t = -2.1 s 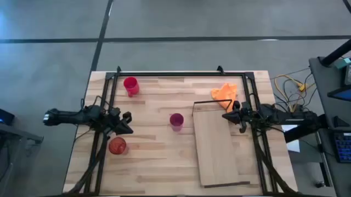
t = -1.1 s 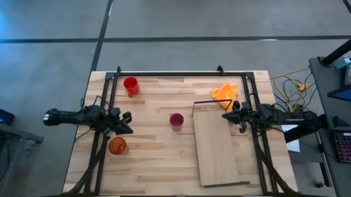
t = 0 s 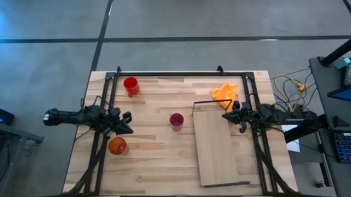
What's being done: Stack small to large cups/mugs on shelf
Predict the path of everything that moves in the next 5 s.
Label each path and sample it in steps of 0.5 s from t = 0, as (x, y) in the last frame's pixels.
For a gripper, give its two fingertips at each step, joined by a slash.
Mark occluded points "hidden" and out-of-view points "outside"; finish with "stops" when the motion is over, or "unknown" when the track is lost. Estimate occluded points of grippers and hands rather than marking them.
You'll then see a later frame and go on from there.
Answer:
robot's left gripper: (133, 133)/(133, 133) (133, 133)/(133, 133) (133, 134)/(133, 134) (128, 125)/(128, 125) (124, 114)/(124, 114) (95, 92)/(95, 92) (124, 84)/(124, 84) (126, 81)/(126, 81) (125, 86)/(125, 86) (132, 86)/(136, 89) (136, 87)/(140, 90)
robot's right gripper: (222, 115)/(222, 115) (222, 114)/(222, 114) (227, 109)/(227, 109) (235, 99)/(235, 99) (236, 87)/(236, 87) (240, 77)/(239, 77) (232, 79)/(232, 79) (226, 85)/(226, 85) (221, 88)/(221, 88) (218, 89)/(218, 89) (218, 91)/(218, 91)

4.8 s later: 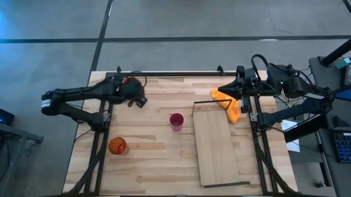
red mug: (131, 86) (131, 86) (131, 86) (132, 87) (134, 88) (160, 88) (191, 101) (204, 115) (206, 118) stops
robot's left gripper: (136, 86)/(139, 89) (137, 82)/(141, 85) (135, 83)/(139, 86) (135, 84)/(138, 87) (136, 88)/(136, 88) (159, 89)/(159, 89) (190, 107)/(190, 107) (203, 119)/(203, 119) (204, 122)/(204, 122) stops
robot's right gripper: (218, 89)/(218, 89) (218, 91)/(218, 91) (218, 91)/(218, 91) (218, 91)/(218, 91) (218, 91)/(218, 91) (218, 91)/(218, 91) (220, 81)/(220, 81) (223, 82)/(223, 82) (225, 85)/(225, 85) stops

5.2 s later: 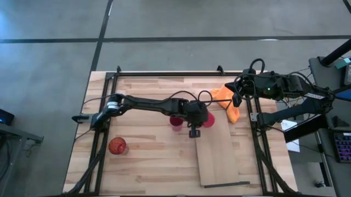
robot's left gripper: (204, 123)/(204, 123) (203, 124)/(203, 124) (204, 122)/(204, 124) (209, 120)/(210, 122) (211, 118)/(211, 121) (210, 120)/(210, 123) (209, 121)/(210, 123) (198, 107)/(198, 109) (154, 118)/(155, 120) (142, 141)/(144, 143) (128, 153)/(130, 155)
robot's right gripper: (225, 85)/(225, 85) (225, 85)/(225, 85) (225, 85)/(225, 85) (225, 85)/(225, 85) (225, 85)/(225, 85) (225, 85)/(225, 85) (225, 85)/(225, 85) (224, 88)/(224, 88) (223, 89)/(223, 89) (212, 102)/(212, 102) (204, 109)/(204, 109)

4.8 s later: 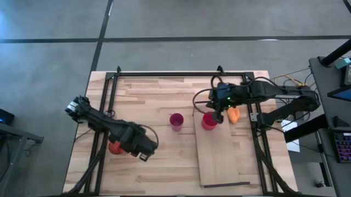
translucent orange-red cup: (118, 146) (118, 146) (118, 146) (118, 146) (120, 146) (154, 146) (187, 144) (205, 141) (207, 141) stops
robot's left gripper: (132, 151)/(135, 153) (123, 152)/(125, 153) (121, 150)/(123, 151) (126, 149)/(128, 150) (128, 150)/(130, 151) (149, 154)/(149, 154) (191, 143)/(191, 143) (202, 144)/(202, 144) stops
robot's right gripper: (206, 106)/(206, 106) (204, 109)/(204, 109) (206, 108)/(206, 108) (206, 113)/(206, 113) (206, 113)/(206, 113) (214, 110)/(214, 110) (223, 102)/(223, 102) (226, 104)/(226, 104) (226, 106)/(226, 106) (226, 106)/(226, 106) (230, 136)/(230, 136)

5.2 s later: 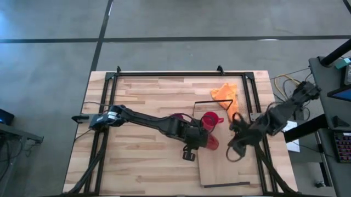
robot's left gripper: (202, 145)/(202, 145) (202, 144)/(202, 144) (204, 145)/(204, 145) (209, 146)/(209, 146) (211, 148)/(211, 148) (212, 147)/(212, 147) (214, 146)/(214, 148) (214, 147)/(214, 148) (215, 150)/(214, 152) (217, 151)/(217, 152) (195, 131)/(196, 133)
robot's right gripper: (227, 145)/(227, 145) (220, 145)/(220, 145) (220, 146)/(220, 146) (220, 145)/(220, 145) (220, 144)/(220, 144) (220, 144)/(220, 144) (220, 144)/(220, 144) (221, 144)/(221, 144) (229, 138)/(229, 138) (229, 135)/(229, 135) (230, 132)/(230, 132)

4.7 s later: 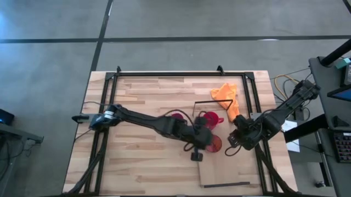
purple cup: (177, 121) hidden hidden hidden hidden hidden (184, 158) hidden hidden hidden hidden
robot's left gripper: (212, 142)/(212, 144) (179, 123)/(180, 124) (180, 123)/(181, 124) (183, 123)/(183, 124) (182, 123)/(183, 124) (182, 126)/(182, 126) (185, 152)/(185, 152) (181, 168)/(181, 168) (181, 168)/(181, 168) (183, 168)/(183, 169) (189, 170)/(189, 172)
robot's right gripper: (230, 135)/(230, 135) (229, 126)/(229, 126) (228, 125)/(228, 125) (229, 125)/(229, 125) (229, 125)/(229, 125) (229, 125)/(229, 125) (230, 124)/(230, 124) (230, 122)/(230, 122) (226, 132)/(226, 132) (226, 133)/(226, 133) (221, 151)/(221, 151)

